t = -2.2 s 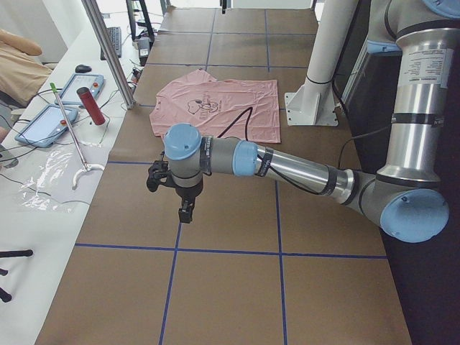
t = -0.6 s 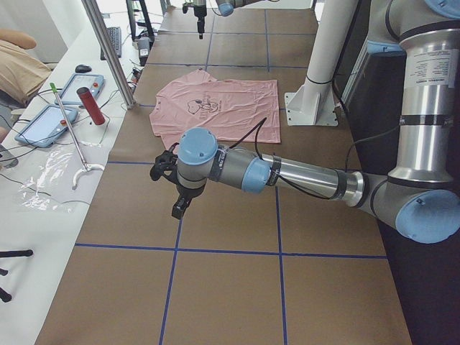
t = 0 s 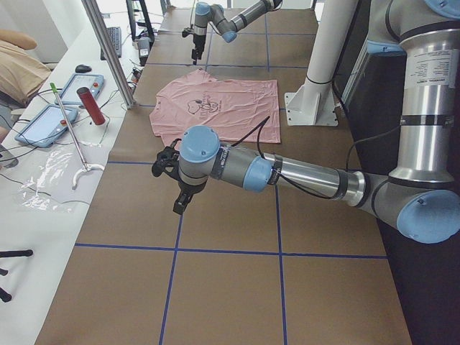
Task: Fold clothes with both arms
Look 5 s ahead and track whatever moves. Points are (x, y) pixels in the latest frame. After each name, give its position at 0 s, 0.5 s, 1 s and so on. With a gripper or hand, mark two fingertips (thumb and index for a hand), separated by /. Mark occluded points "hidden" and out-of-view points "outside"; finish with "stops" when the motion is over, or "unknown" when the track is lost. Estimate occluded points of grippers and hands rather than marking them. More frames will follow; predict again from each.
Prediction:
human hand on the left: outside outside outside outside outside (26, 49)/(32, 55) (27, 54)/(33, 60) (27, 59)/(33, 65) (25, 60)/(30, 65) (23, 60)/(28, 66) outside
robot's left gripper: (182, 209)/(195, 186) (182, 208)/(196, 185) (183, 206)/(196, 182) (184, 203)/(197, 180) (184, 202)/(197, 179) (184, 201)/(197, 177) (185, 200)/(198, 177) (185, 199)/(198, 176) (185, 196)/(198, 173) stops
robot's right gripper: (196, 65)/(200, 61) (198, 71)/(202, 66) (199, 71)/(202, 67) (200, 70)/(201, 69) (201, 70)/(201, 70) (200, 69)/(200, 69) (199, 69)/(200, 68) (198, 71)/(201, 67) (199, 72)/(202, 68) (201, 71)/(201, 70) (198, 71)/(198, 71)

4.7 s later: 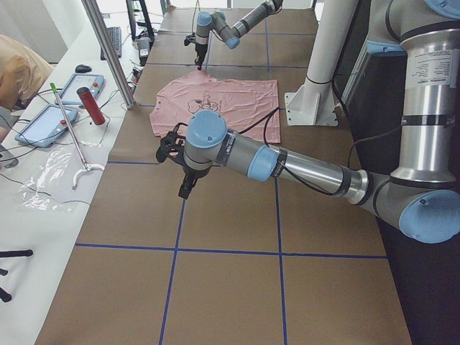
human hand on the left: (22, 60)/(27, 66) outside outside outside outside outside outside outside outside outside (42, 50)/(47, 55)
robot's left gripper: (186, 193)/(198, 169) (186, 192)/(198, 169) (186, 191)/(198, 168) (186, 190)/(198, 166) (182, 176)/(192, 153) (178, 148)/(183, 129) (170, 151)/(174, 136) (168, 158)/(172, 145) (168, 159)/(172, 148) (167, 154)/(168, 152) (169, 142)/(169, 142)
robot's right gripper: (200, 71)/(200, 70) (195, 73)/(195, 73) (189, 84)/(190, 83) (188, 89)/(190, 87) (184, 86)/(190, 79) (191, 72)/(197, 67) (199, 65)/(205, 61) (204, 62)/(209, 59) stops

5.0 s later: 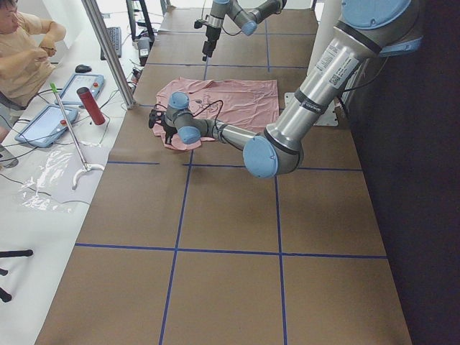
human hand on the left: (42, 50)/(47, 55) (39, 56)/(45, 60) (37, 61)/(43, 65) (38, 63)/(45, 66) (40, 64)/(46, 68) (42, 65)/(47, 69) (33, 56)/(39, 61) (29, 53)/(35, 58) (27, 53)/(33, 58) (25, 54)/(32, 59) (24, 56)/(31, 61)
human hand on the right: (43, 49)/(50, 55) (36, 53)/(37, 59) (29, 56)/(25, 63) (30, 57)/(27, 63) (32, 57)/(29, 63) (34, 57)/(32, 62) (26, 51)/(23, 55) (24, 49)/(20, 52) stops
robot's left gripper: (168, 142)/(168, 142) (177, 126)/(177, 126) (176, 123)/(176, 123) (172, 121)/(172, 121) (170, 124)/(170, 123) (174, 127)/(175, 118) (192, 123)/(193, 113) (198, 128)/(199, 116) (203, 128)/(204, 116) stops
robot's right gripper: (205, 62)/(210, 58) (205, 62)/(210, 58) (205, 62)/(210, 59) (205, 63)/(210, 59) (205, 63)/(210, 59) (206, 64)/(212, 61) (226, 75)/(234, 71) (250, 76)/(257, 71) (267, 79)/(275, 74) (272, 83)/(278, 78) (275, 85)/(280, 79)

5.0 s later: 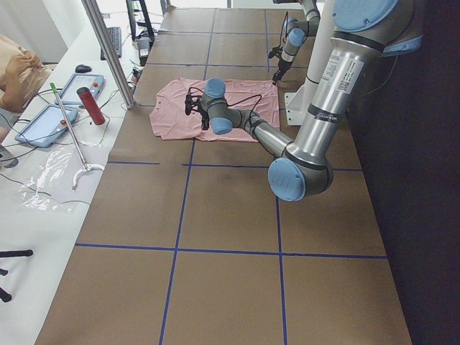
human hand on the left: (24, 56)/(31, 61) (25, 54)/(32, 59) (27, 52)/(34, 56) (27, 51)/(34, 54) (26, 51)/(34, 52) (24, 50)/(33, 51) (24, 51)/(32, 51) (23, 52)/(32, 52) (22, 52)/(30, 52) (20, 51)/(29, 51) (19, 51)/(27, 50)
human hand on the right: (24, 51)/(19, 52) (24, 51)/(19, 51) (24, 50)/(19, 50) (24, 49)/(20, 48) (23, 49)/(22, 46) (22, 48)/(24, 43) (21, 47)/(22, 41) (20, 45)/(19, 39) (19, 45)/(16, 38) (17, 45)/(12, 40) (16, 45)/(12, 39)
robot's left gripper: (204, 128)/(204, 115) (203, 128)/(204, 116) (204, 125)/(204, 112) (222, 122)/(220, 109) (260, 132)/(254, 121) (275, 142)/(268, 132) (280, 144)/(274, 135) (282, 144)/(277, 136) (279, 142)/(279, 141) (280, 131)/(280, 131) (284, 111)/(283, 111)
robot's right gripper: (275, 85)/(280, 79) (276, 83)/(277, 82) (275, 82)/(275, 82) (272, 79)/(272, 79) (271, 77)/(271, 77) (270, 77)/(270, 77) (270, 77)/(270, 77) (269, 77)/(270, 77) (269, 77)/(269, 77) (269, 74)/(269, 74) (271, 64)/(271, 64)

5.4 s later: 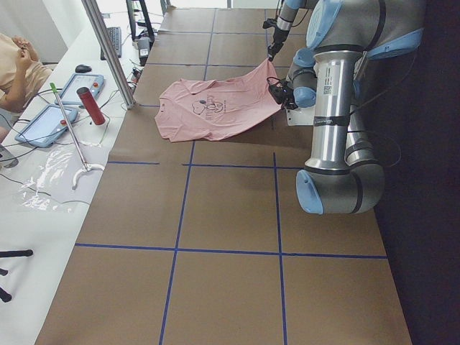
pink printed T-shirt: (218, 106) (210, 107) (202, 109) (196, 110) (194, 110) (191, 110) stops
human hand on the left: (19, 50)/(27, 49) (19, 50)/(27, 49) (19, 50)/(28, 48) (18, 50)/(27, 48) (16, 52)/(24, 47) (14, 53)/(22, 47) (11, 53)/(19, 46) (7, 52)/(17, 45) stops
human hand on the right: (17, 44)/(13, 38) (22, 45)/(20, 40) (26, 47)/(27, 42) (28, 47)/(31, 42) (28, 47)/(31, 41) (27, 47)/(31, 40) (24, 47)/(24, 40) (20, 47)/(16, 41) (21, 46)/(23, 38) (20, 47)/(22, 40) (20, 48)/(21, 41)
robot's left gripper: (282, 108)/(282, 108) (259, 104)/(259, 103) (212, 115)/(212, 115) (185, 121)/(185, 121) (175, 129)/(175, 129) (172, 134)/(172, 134) (171, 132)/(171, 132) (169, 133)/(169, 132) (169, 133)/(169, 133) (169, 132)/(169, 130) (173, 127)/(172, 121)
robot's right gripper: (270, 61)/(271, 61) (256, 58)/(256, 58) (220, 63)/(221, 63) (194, 71)/(195, 71) (186, 76)/(186, 76) (182, 75)/(182, 75) (181, 74)/(181, 74) (180, 74)/(180, 74) (179, 75)/(179, 75) (177, 76)/(181, 73) (185, 74)/(194, 69)

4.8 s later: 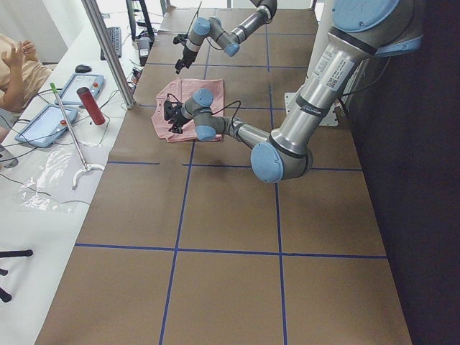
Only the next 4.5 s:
pink printed T-shirt: (189, 110) (189, 110) (189, 110) (189, 110) (189, 110) (189, 110) (189, 110) (195, 107) (206, 103) (216, 99)
robot's left gripper: (171, 131)/(170, 124) (178, 125)/(177, 113) (180, 126)/(178, 109) (179, 123)/(177, 105) (179, 121)/(177, 104) stops
robot's right gripper: (179, 74)/(187, 70) (200, 73)/(209, 69) (217, 77)/(225, 73) (220, 79)/(227, 75) (219, 80)/(225, 77) (219, 81)/(225, 78) (221, 81)/(224, 80) (221, 82)/(224, 80) (223, 80)/(223, 80) (244, 68)/(244, 68)

